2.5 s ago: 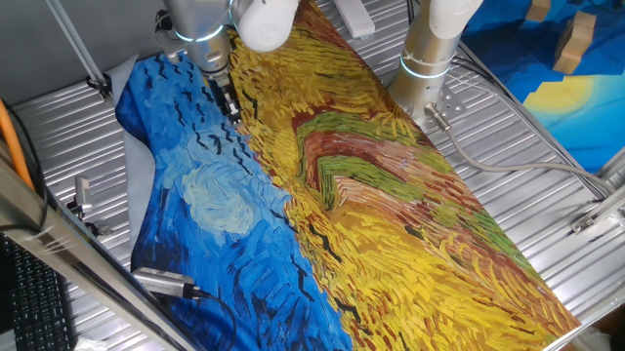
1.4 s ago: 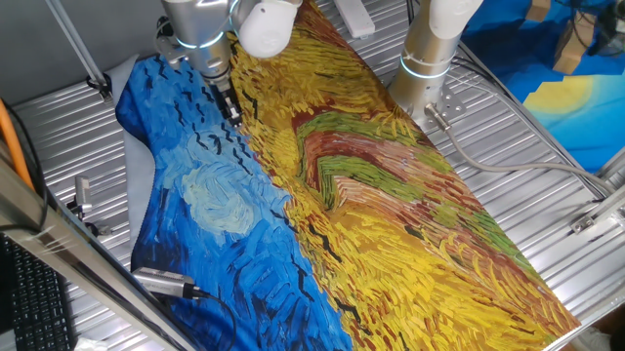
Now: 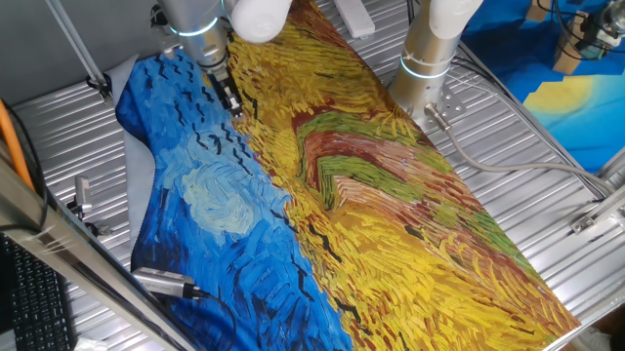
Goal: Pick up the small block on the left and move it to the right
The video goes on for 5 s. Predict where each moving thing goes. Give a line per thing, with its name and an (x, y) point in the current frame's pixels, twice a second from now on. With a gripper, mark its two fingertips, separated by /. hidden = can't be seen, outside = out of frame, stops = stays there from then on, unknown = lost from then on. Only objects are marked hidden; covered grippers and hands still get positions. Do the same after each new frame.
small block: (239, 116) (246, 108) (247, 108) (247, 108) (247, 108) (247, 108) (247, 110) (247, 117) (250, 127) (254, 136) (255, 140)
black two-finger gripper: (235, 117)/(243, 114) (242, 110)/(250, 106) (243, 110)/(251, 106) (243, 110)/(251, 106) (243, 110)/(251, 106) (243, 110)/(251, 106) (243, 112)/(251, 108) (243, 119)/(251, 115) (246, 128)/(255, 125) (249, 138)/(258, 135) (250, 141)/(260, 138)

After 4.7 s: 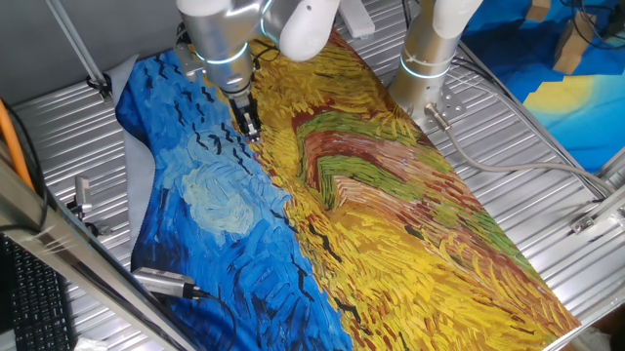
small block: (255, 140) (255, 140) (255, 140) (255, 139) (256, 138) (257, 137) (259, 135) (254, 141) (250, 153) (248, 179) (251, 207)
black two-finger gripper: (250, 141)/(260, 138) (250, 141)/(260, 138) (250, 141)/(260, 138) (250, 140)/(260, 137) (251, 139)/(260, 135) (253, 139)/(261, 135) (254, 136)/(262, 132) (249, 142)/(258, 138) (245, 154)/(254, 151) (243, 180)/(253, 177) (246, 208)/(256, 205)

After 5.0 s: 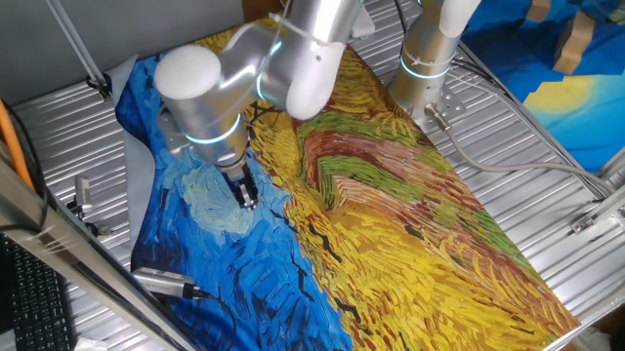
small block: (251, 207) (250, 208) (250, 210) (250, 211) (252, 214) (253, 218) (254, 218) (255, 219) stops
black two-finger gripper: (246, 208)/(256, 205) (245, 209)/(255, 206) (245, 211)/(255, 208) (245, 212)/(255, 209) (247, 216)/(256, 212) (249, 219)/(258, 216) (249, 219)/(259, 216) (250, 220)/(260, 217) (251, 222)/(261, 219) stops

